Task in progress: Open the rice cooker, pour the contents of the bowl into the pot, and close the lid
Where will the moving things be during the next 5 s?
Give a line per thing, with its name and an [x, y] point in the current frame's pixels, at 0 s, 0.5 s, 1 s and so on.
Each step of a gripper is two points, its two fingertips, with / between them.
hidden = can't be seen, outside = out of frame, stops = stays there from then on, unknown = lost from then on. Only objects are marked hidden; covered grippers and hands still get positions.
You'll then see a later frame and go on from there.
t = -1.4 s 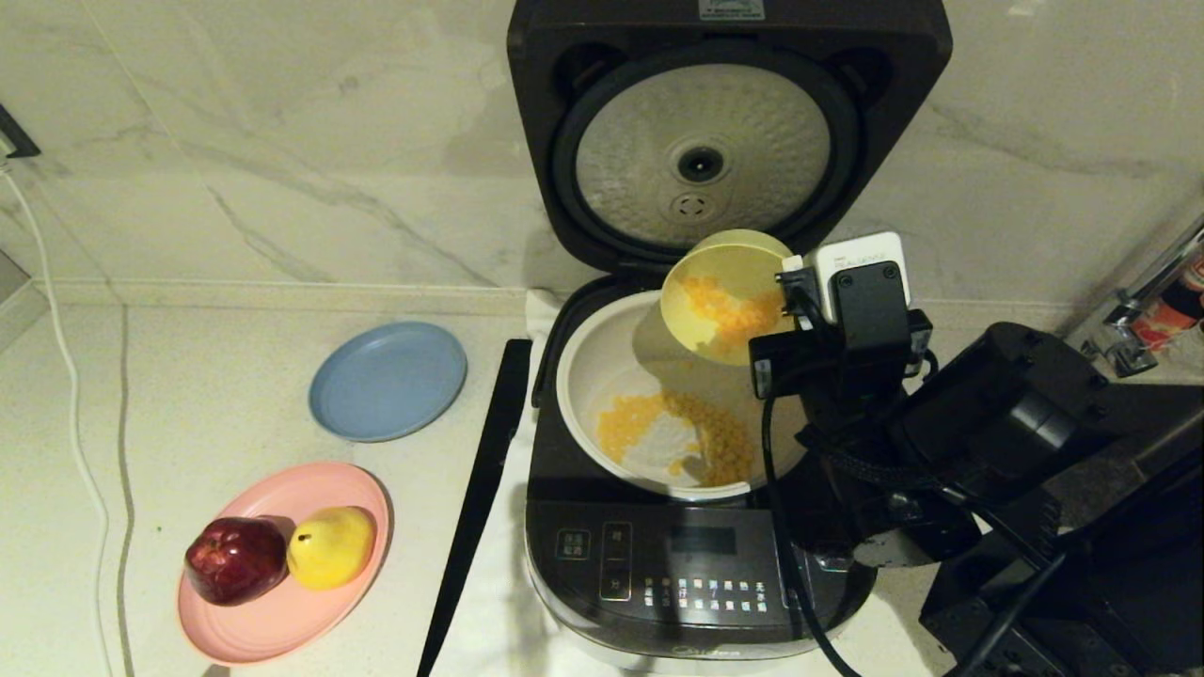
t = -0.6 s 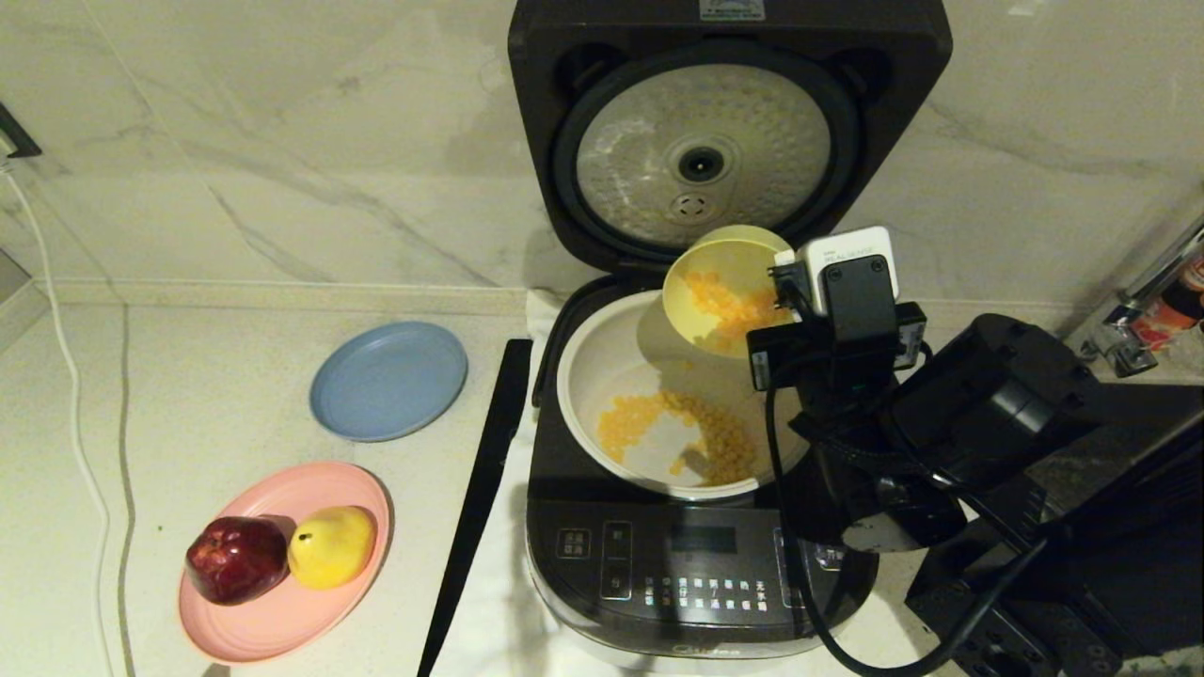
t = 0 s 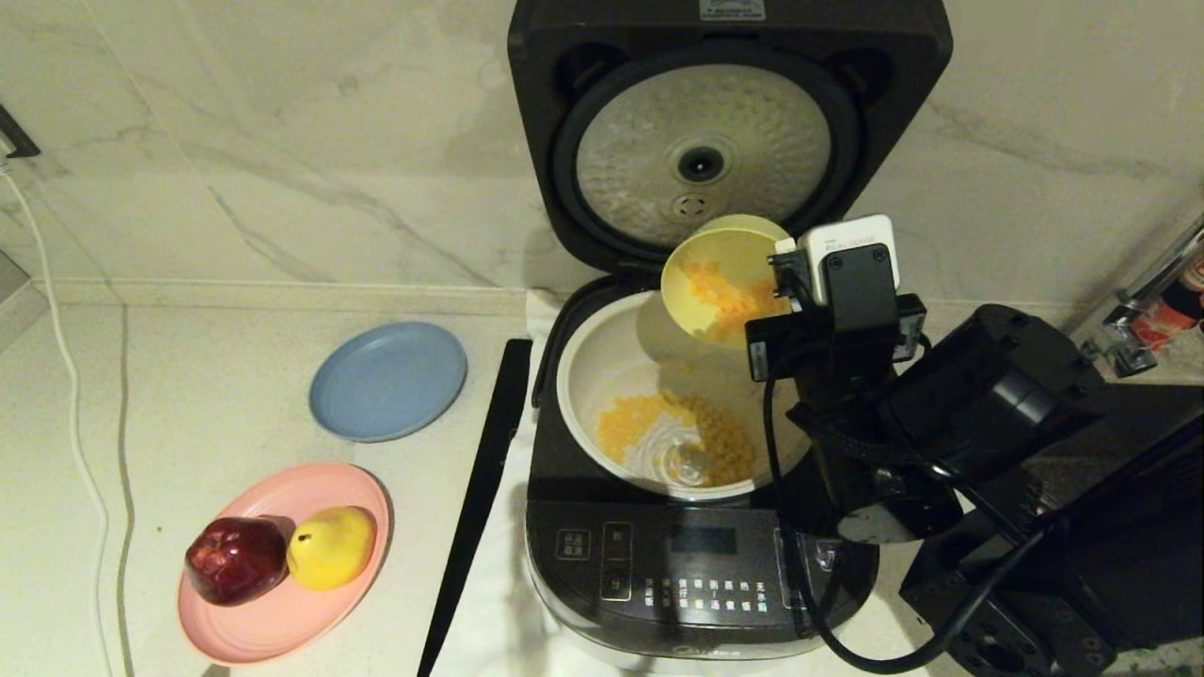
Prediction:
yellow bowl: [730, 282] [777, 303] [824, 323] [879, 346] [1064, 409] hidden hidden hidden hidden hidden hidden
robot's right gripper: [792, 267]/[795, 266] [815, 237]/[817, 237] [834, 258]/[837, 258] [920, 358]/[922, 359] [1116, 435]/[1118, 436] outside outside outside outside outside outside

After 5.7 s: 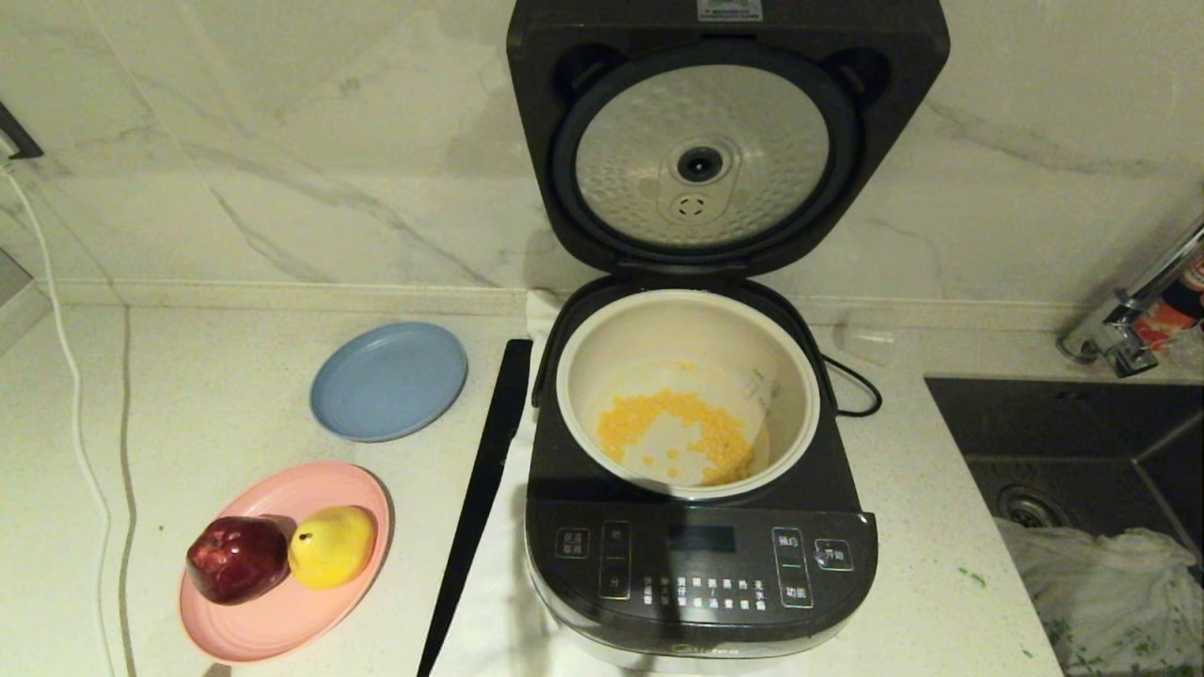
yellow bowl: hidden hidden [1202, 481] [1093, 490] [1027, 507] [952, 472] [854, 392] [765, 317] [720, 292] [714, 292] [713, 282]
robot's right gripper: outside outside outside [1121, 527]/[1123, 528] [1058, 555]/[1060, 556] [982, 487]/[984, 488] [892, 407]/[894, 408] [805, 345]/[807, 346] [760, 298]/[762, 299] [757, 305]/[758, 305] [761, 273]/[763, 273]

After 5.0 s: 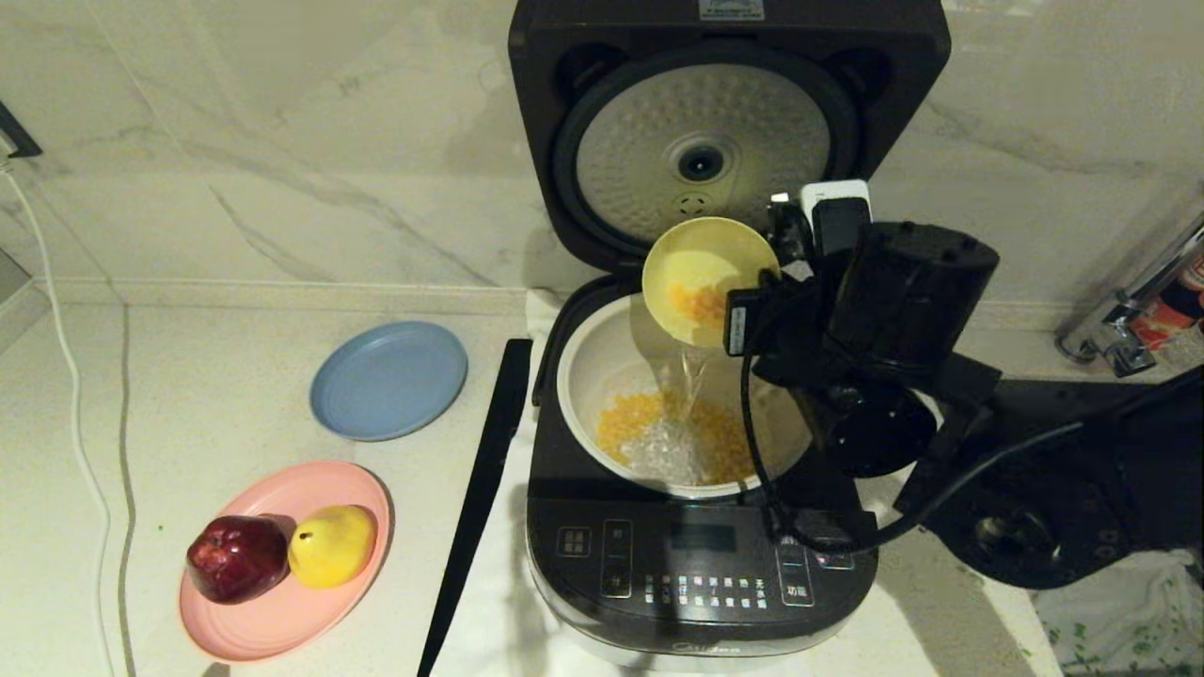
yellow bowl: [713, 282] [710, 289] [703, 296] [697, 292] [689, 289] [693, 281] [702, 276] [703, 289] [704, 281] [702, 277] [696, 293]
robot's right gripper: [761, 273]/[763, 273] [762, 276]/[764, 276] [754, 283]/[757, 283] [746, 284]/[748, 284] [754, 278]/[757, 278] [763, 240]/[765, 240] [765, 257]/[768, 257] [766, 261]/[768, 260] [762, 278]/[765, 277] [764, 269]/[767, 269] [757, 283]/[760, 282]

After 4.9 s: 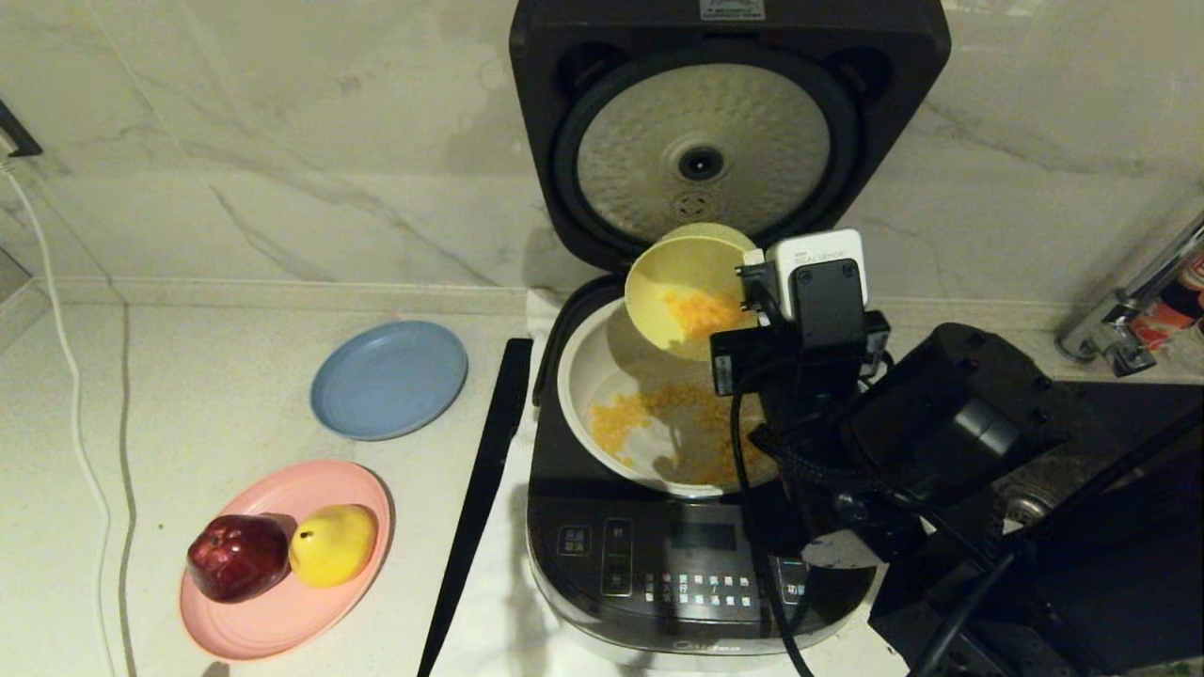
yellow bowl: [696, 292] [694, 302] [698, 295] [719, 292] [741, 288] [803, 312] [1012, 402] [1157, 466] [1202, 512] hidden hidden
robot's right gripper: [758, 280]/[760, 279] [753, 291]/[756, 291] [756, 281]/[759, 281] [801, 229]/[804, 228] [813, 239]/[815, 239] [850, 310]/[852, 310] [1068, 408]/[1070, 409] [1199, 508]/[1201, 509] outside outside outside

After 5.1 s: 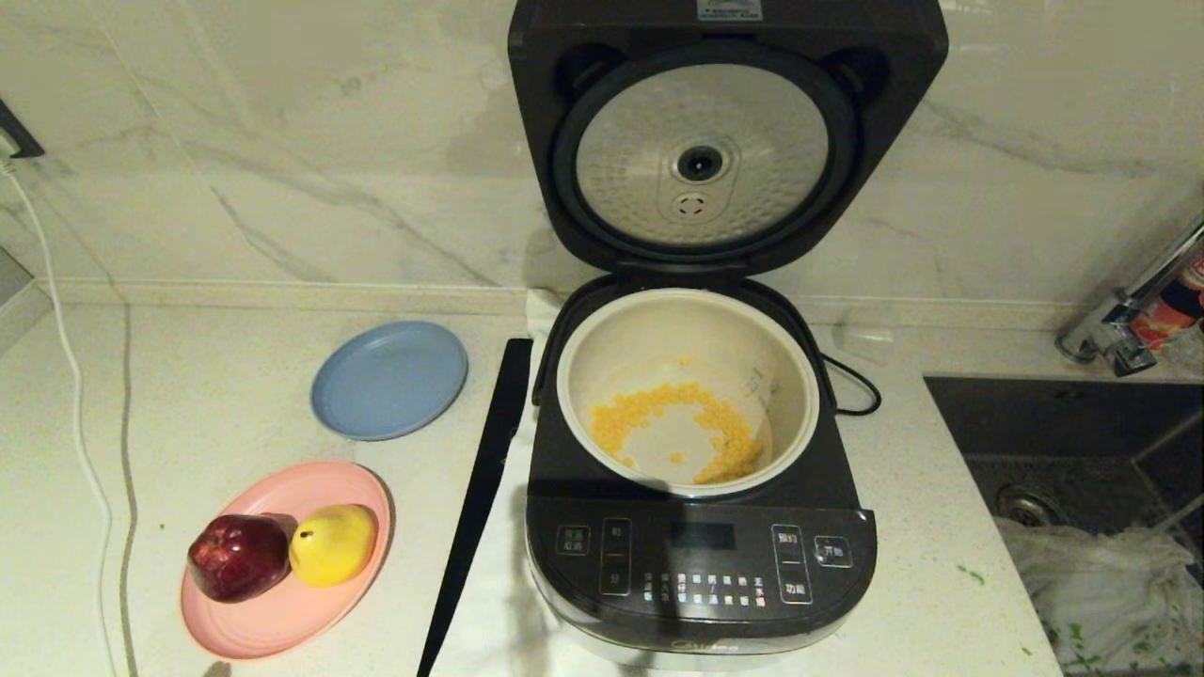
yellow bowl: hidden hidden hidden hidden hidden [1202, 476] [1152, 458] [1070, 467] [998, 492] [966, 479] [944, 431]
robot's right gripper: outside outside outside outside outside outside [1175, 493]/[1176, 495] [1097, 494]/[1099, 495] [1020, 517]/[1022, 519] [1001, 512]/[1003, 513] [982, 438]/[984, 439]

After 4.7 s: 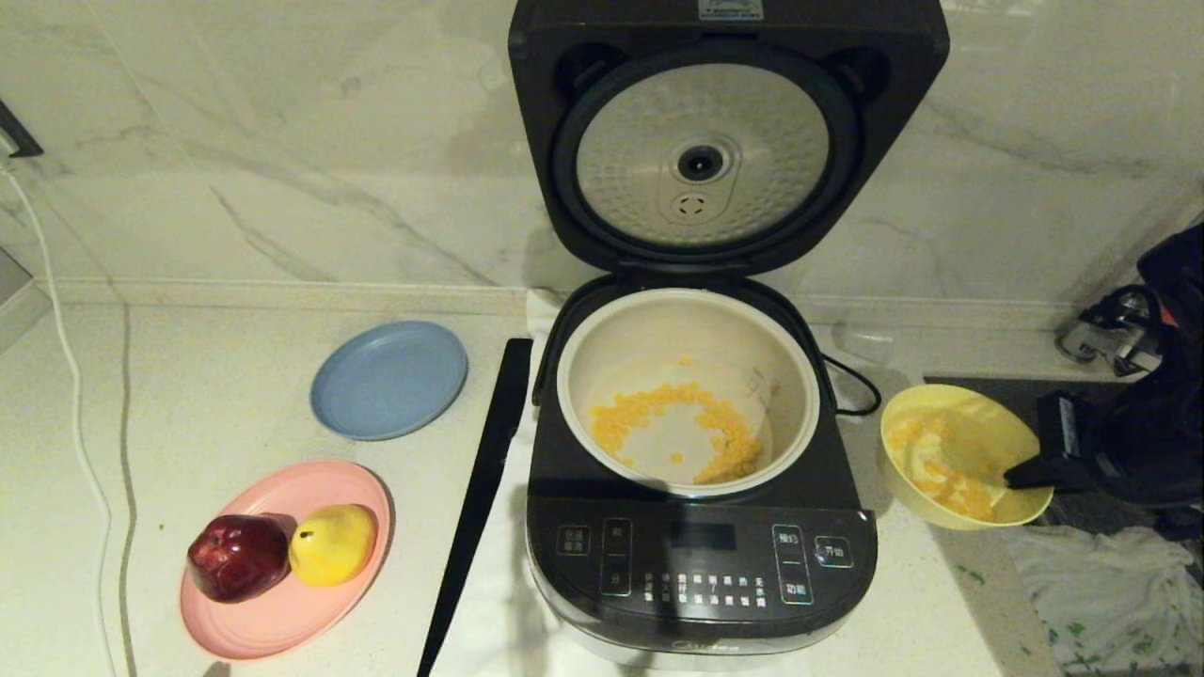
yellow bowl: [965, 457] [926, 408] [879, 332] [787, 285] [741, 261] [718, 277] [724, 310] [732, 310] [732, 307] [725, 335] [724, 340]
robot's right gripper: [998, 478]/[1000, 479] [960, 429]/[962, 430] [913, 353]/[915, 354] [825, 307]/[827, 308] [779, 280]/[780, 281] [764, 289]/[766, 289] [771, 316]/[773, 316] [783, 305]/[785, 305] [794, 299]/[797, 298] [785, 325]/[787, 325] [784, 329]/[787, 329]

